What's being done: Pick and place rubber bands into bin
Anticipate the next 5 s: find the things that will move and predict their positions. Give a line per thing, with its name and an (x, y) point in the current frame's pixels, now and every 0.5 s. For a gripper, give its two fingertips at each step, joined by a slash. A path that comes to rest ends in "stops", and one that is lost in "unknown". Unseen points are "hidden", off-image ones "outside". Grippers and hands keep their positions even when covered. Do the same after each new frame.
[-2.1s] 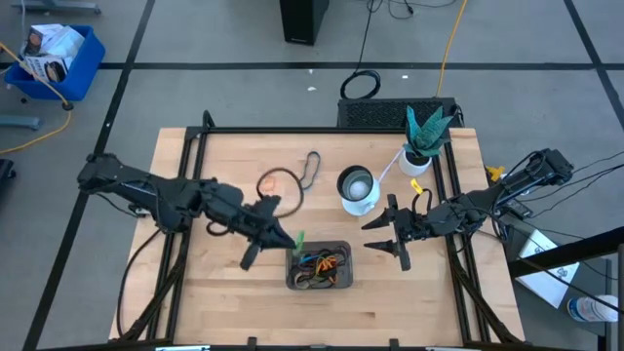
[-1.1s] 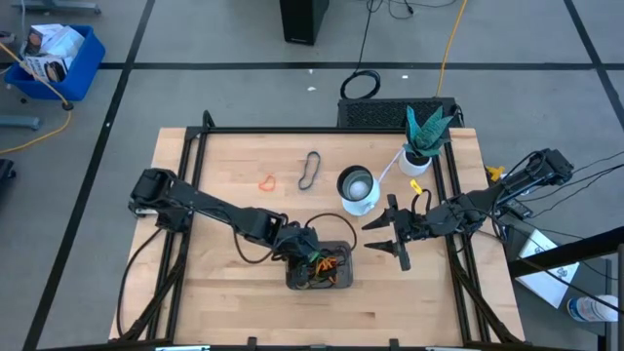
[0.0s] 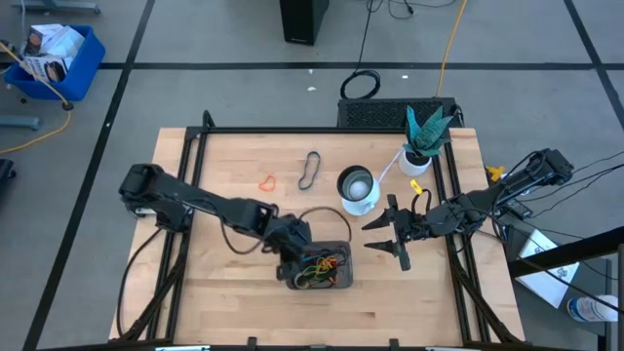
robot's left gripper: (302, 252)/(303, 264) (279, 214)/(281, 226) (257, 186)/(261, 196) (255, 176)/(262, 184) (263, 181)/(269, 189) (263, 186)/(269, 193) (267, 188)/(268, 190) (269, 189)/(269, 189) (267, 167)/(267, 168) (260, 197)/(260, 198) (296, 249)/(296, 249)
robot's right gripper: (364, 244)/(362, 230) (364, 244)/(362, 229) (359, 230)/(359, 216) (357, 220)/(357, 207) stops

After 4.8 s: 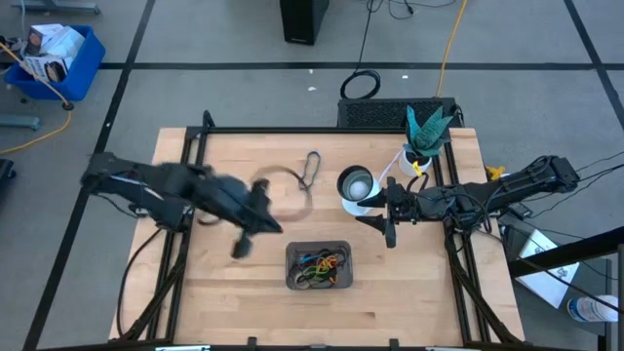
orange rubber band: (281, 232) hidden hidden hidden hidden (299, 257) stops
robot's left gripper: (282, 230)/(282, 230) (303, 261)/(303, 261) (303, 263)/(303, 263) (304, 258)/(304, 266) (304, 240)/(302, 256) (290, 184)/(293, 201) (286, 153)/(293, 165) (297, 163)/(305, 172) (303, 176)/(311, 185) stops

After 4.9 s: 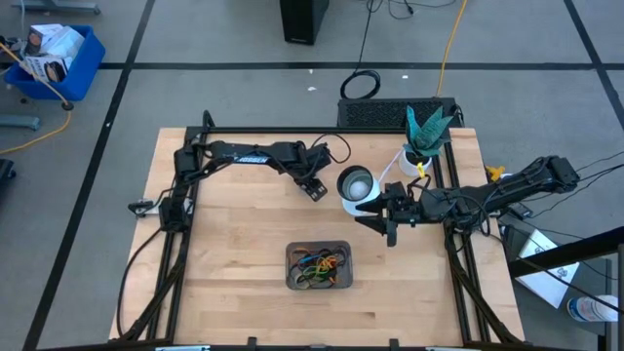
blue rubber band: hidden hidden hidden hidden (314, 194) (319, 224) (323, 246) (325, 264) stops
robot's left gripper: (307, 180)/(314, 188) (303, 182)/(310, 190) (306, 185)/(307, 185) (307, 189)/(307, 189) (310, 180)/(310, 180) (315, 242)/(315, 243) (327, 268)/(327, 269) (327, 265)/(327, 267) (323, 269)/(323, 270) (321, 266)/(324, 273) (319, 251)/(322, 262)
robot's right gripper: (355, 218)/(356, 208) (355, 218)/(356, 208) (355, 218)/(356, 208) (355, 218)/(356, 208) (357, 229)/(355, 217) (361, 241)/(357, 229) stops

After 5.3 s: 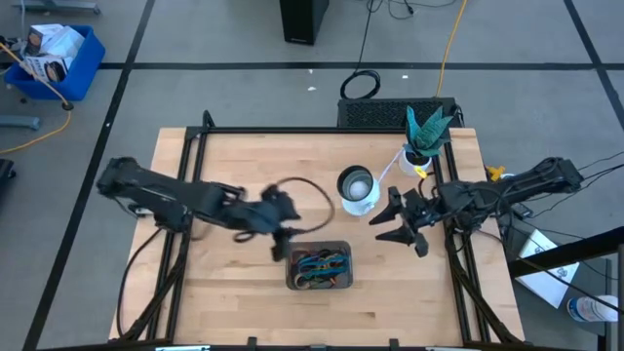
robot's left gripper: (303, 220)/(306, 232) (255, 201)/(255, 214) (227, 186)/(226, 197) (229, 192)/(228, 202) (239, 199)/(238, 209) stops
robot's right gripper: (375, 237)/(369, 224) (387, 236)/(380, 222) (399, 233)/(392, 220) (404, 233)/(397, 220) (405, 232)/(398, 219) (401, 234)/(395, 221) (396, 240)/(390, 228) stops

